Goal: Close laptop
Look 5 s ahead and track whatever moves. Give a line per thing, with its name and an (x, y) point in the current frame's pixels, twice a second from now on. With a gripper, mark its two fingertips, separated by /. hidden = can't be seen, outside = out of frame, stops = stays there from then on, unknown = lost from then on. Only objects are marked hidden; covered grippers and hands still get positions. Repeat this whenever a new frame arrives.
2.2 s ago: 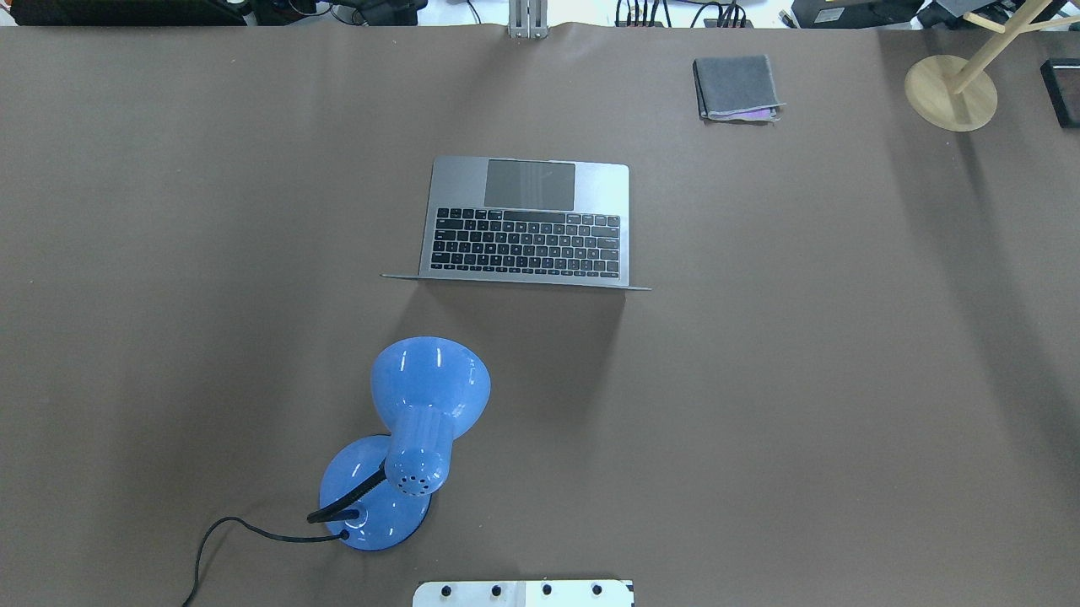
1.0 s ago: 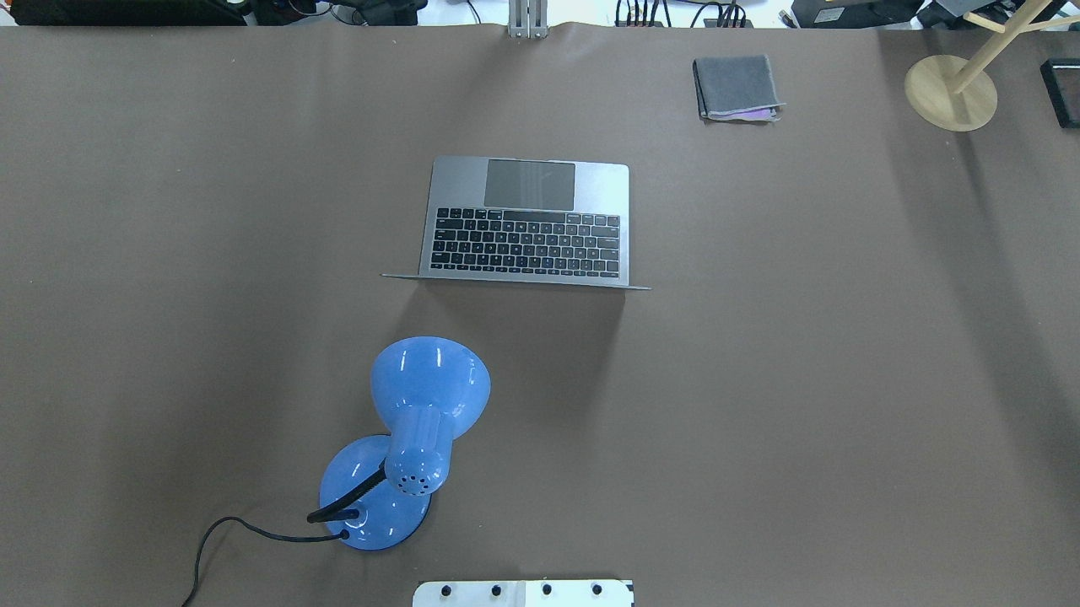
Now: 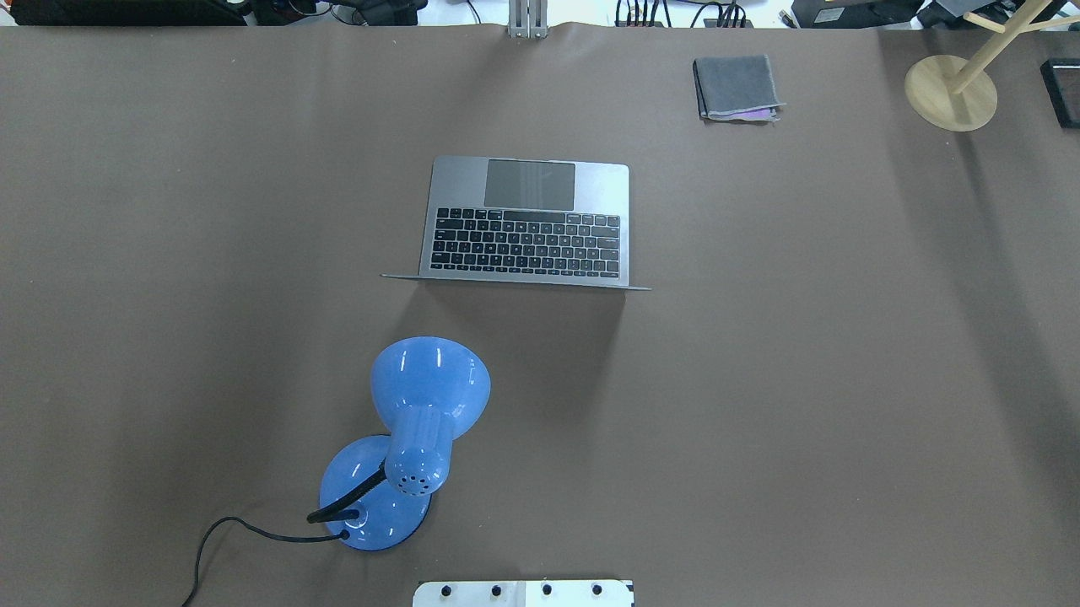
robot's left gripper: outside outside outside (163, 236)/(172, 234) (270, 275)/(270, 275) (336, 312)/(336, 312) (363, 313)/(363, 313) (380, 313)/(380, 313) (395, 298)/(395, 298) (402, 277)/(402, 277) (404, 261)/(404, 261)
robot's right gripper: outside outside (1031, 228)/outside (874, 280)/(898, 282) (720, 334)/(720, 334) (669, 345)/(669, 345) (656, 338)/(656, 338) (651, 329)/(651, 329) (646, 313)/(646, 313) (643, 303)/(643, 303) (637, 278)/(637, 278)

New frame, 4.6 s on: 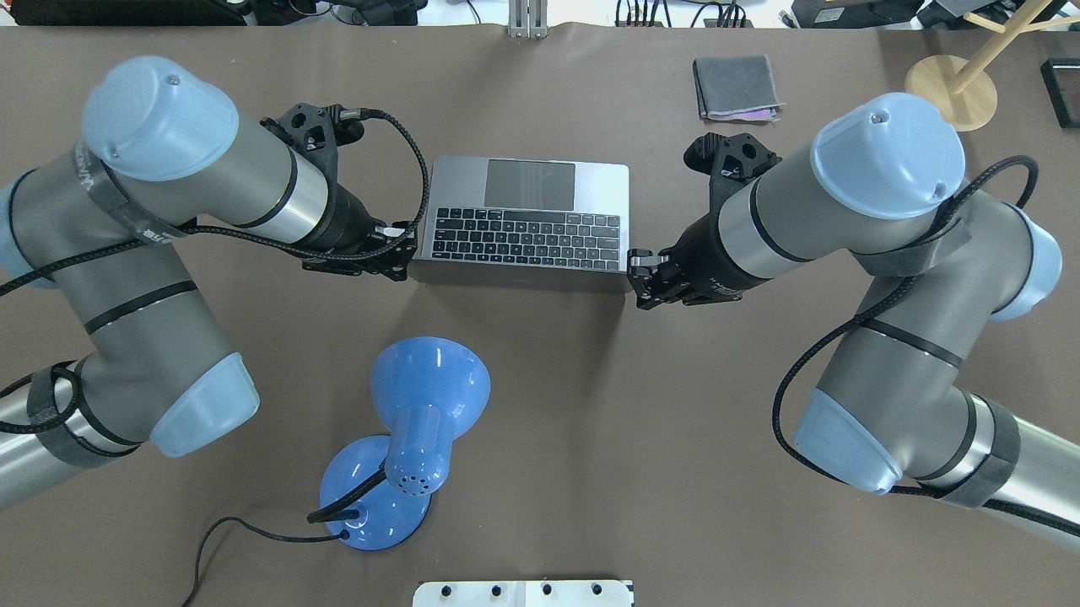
robot's left gripper: (402, 273)/(402, 273) (405, 255)/(405, 255) (426, 213)/(426, 213) (429, 176)/(429, 176) (432, 160)/(432, 160) (430, 157)/(430, 157) (429, 160)/(429, 160) (431, 152)/(431, 152) (327, 99)/(327, 99) (35, 86)/(35, 86) outside
robot's right gripper: (642, 300)/(642, 300) (637, 269)/(637, 269) (639, 227)/(639, 227) (623, 187)/(623, 187) (599, 146)/(599, 146) (592, 143)/(592, 143) (596, 164)/(596, 164) (593, 167)/(593, 167) (693, 109)/(693, 109) (925, 119)/(925, 119) outside

